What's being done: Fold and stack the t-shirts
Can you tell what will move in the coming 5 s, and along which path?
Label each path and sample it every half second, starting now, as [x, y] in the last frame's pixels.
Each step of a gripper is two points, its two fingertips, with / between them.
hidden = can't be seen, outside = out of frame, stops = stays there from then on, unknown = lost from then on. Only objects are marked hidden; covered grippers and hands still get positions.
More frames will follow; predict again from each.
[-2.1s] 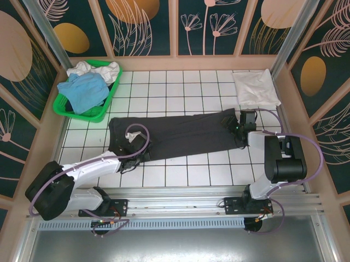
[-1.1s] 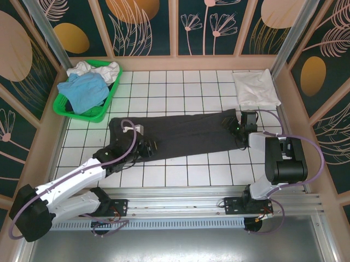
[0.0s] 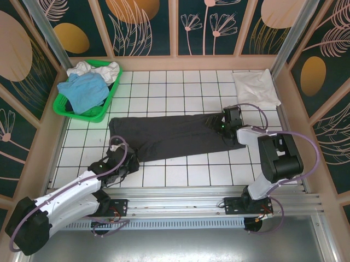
dark gray t-shirt: [175, 136] [175, 136] [175, 136] [175, 136] [175, 136] [175, 136] [176, 133] [180, 125] [186, 126] [181, 131] [179, 133]
left gripper: [136, 161]/[138, 150] [133, 156]/[137, 144] [128, 157]/[130, 146] [132, 158]/[135, 147] [137, 156]/[141, 146] [141, 149]/[144, 141] [148, 137]/[149, 132] [161, 104]/[161, 100] [177, 89]/[176, 85] [186, 87]/[185, 81] [182, 101]/[181, 95]
right gripper: [206, 124]/[209, 118] [204, 125]/[207, 118] [204, 124]/[207, 118] [196, 124]/[200, 117] [195, 124]/[198, 117] [201, 125]/[203, 118] [205, 124]/[207, 119] [196, 141]/[198, 134] [189, 147]/[190, 139] [170, 154]/[171, 146] [173, 162]/[175, 154]

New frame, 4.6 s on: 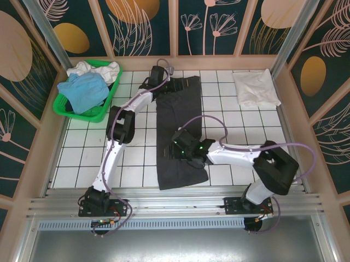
dark gray t-shirt: [179, 133] [179, 133] [179, 134] [179, 135] [179, 135] [179, 135] [179, 127] [179, 116] [179, 113] stops
left gripper: [188, 87]/[187, 81] [179, 106]/[178, 100] [170, 126]/[169, 118] [166, 158]/[165, 150] [164, 186]/[164, 179] [162, 187]/[162, 182] [160, 169]/[160, 165] [161, 134]/[161, 131] [162, 121]/[162, 118] [167, 115]/[166, 108] [161, 116]/[160, 109]
right gripper: [165, 156]/[165, 148] [176, 164]/[178, 156] [188, 172]/[191, 164] [195, 180]/[198, 171] [196, 184]/[198, 176] [198, 186]/[199, 179] [199, 167]/[199, 163] [198, 133]/[199, 129] [197, 120]/[198, 116] [198, 111]/[201, 104] [182, 122]/[184, 114]

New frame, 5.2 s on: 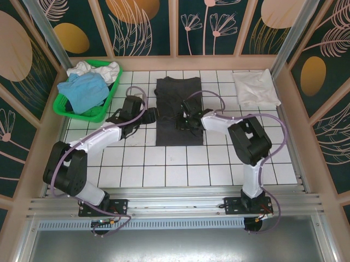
left gripper: [159, 116]/[157, 109] [161, 127]/[160, 120] [164, 138]/[162, 130] [165, 142]/[164, 135] [167, 145]/[166, 139] [164, 144]/[164, 139] [159, 143]/[159, 140] [156, 136]/[156, 132] [155, 121]/[154, 118] [154, 107]/[153, 103] [154, 97]/[152, 90]
right gripper: [176, 127]/[177, 119] [183, 128]/[184, 119] [190, 128]/[191, 120] [191, 134]/[192, 126] [190, 141]/[192, 133] [193, 142]/[194, 136] [195, 143]/[196, 140] [194, 136]/[195, 132] [193, 121]/[194, 118] [192, 107]/[193, 103] [191, 99]/[193, 92]

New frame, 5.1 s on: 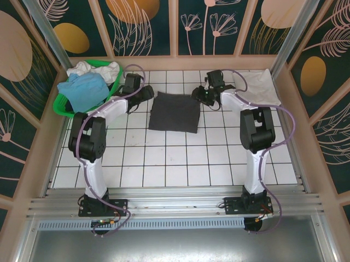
dark gray t-shirt: [174, 112] [174, 112] [175, 113] [171, 120] [167, 127] [165, 129] [166, 130] [167, 131] [164, 129] [160, 128] [162, 128]
left gripper: [154, 96]/[152, 88] [168, 92]/[166, 84] [163, 100]/[162, 94] [155, 109]/[153, 103] [147, 119]/[144, 112] [147, 130]/[144, 123] [151, 124]/[149, 118] [155, 119]/[154, 113] [162, 108]/[161, 103] [161, 109]/[160, 103] [158, 114]/[157, 108]
right gripper: [191, 98]/[194, 91] [190, 96]/[192, 89] [188, 99]/[190, 93] [177, 114]/[178, 107] [165, 130]/[166, 121] [174, 109]/[175, 102] [176, 116]/[177, 109] [177, 123]/[178, 116] [176, 129]/[177, 122] stops

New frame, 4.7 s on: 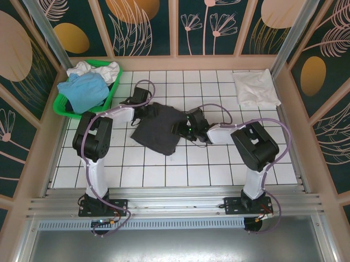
dark gray t-shirt: [160, 128] [163, 127] [173, 124] [193, 120] [194, 120] [194, 119] [209, 107] [236, 91] [252, 85] [258, 84] [260, 87]
left gripper: [158, 114]/[157, 108] [157, 114]/[156, 108] [157, 114]/[156, 107] [158, 113]/[157, 107] [164, 113]/[162, 106] [167, 113]/[165, 106] [164, 112]/[163, 106] [160, 112]/[159, 106] [158, 113]/[157, 107] stops
right gripper: [172, 132]/[174, 125] [176, 128]/[177, 123] [186, 123]/[187, 120] [205, 120]/[206, 115] [205, 120]/[207, 114] [206, 120]/[208, 114] [216, 103]/[216, 99] [239, 83]/[239, 79] [258, 78]/[258, 74] [268, 79]/[269, 75] [267, 82]/[268, 77]

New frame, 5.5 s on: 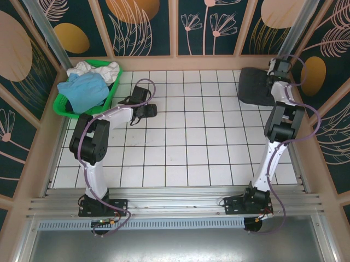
dark gray t-shirt: [260, 87] [260, 87] [260, 87] [260, 88] [256, 87] [250, 88] [244, 87] stops
right gripper: [265, 83]/[267, 76] [249, 72]/[251, 64] [250, 76]/[252, 69] [255, 84]/[257, 78] [249, 87]/[251, 82] [242, 86]/[243, 81] [224, 80]/[226, 72] [259, 81]/[262, 74] [255, 83]/[258, 77] stops

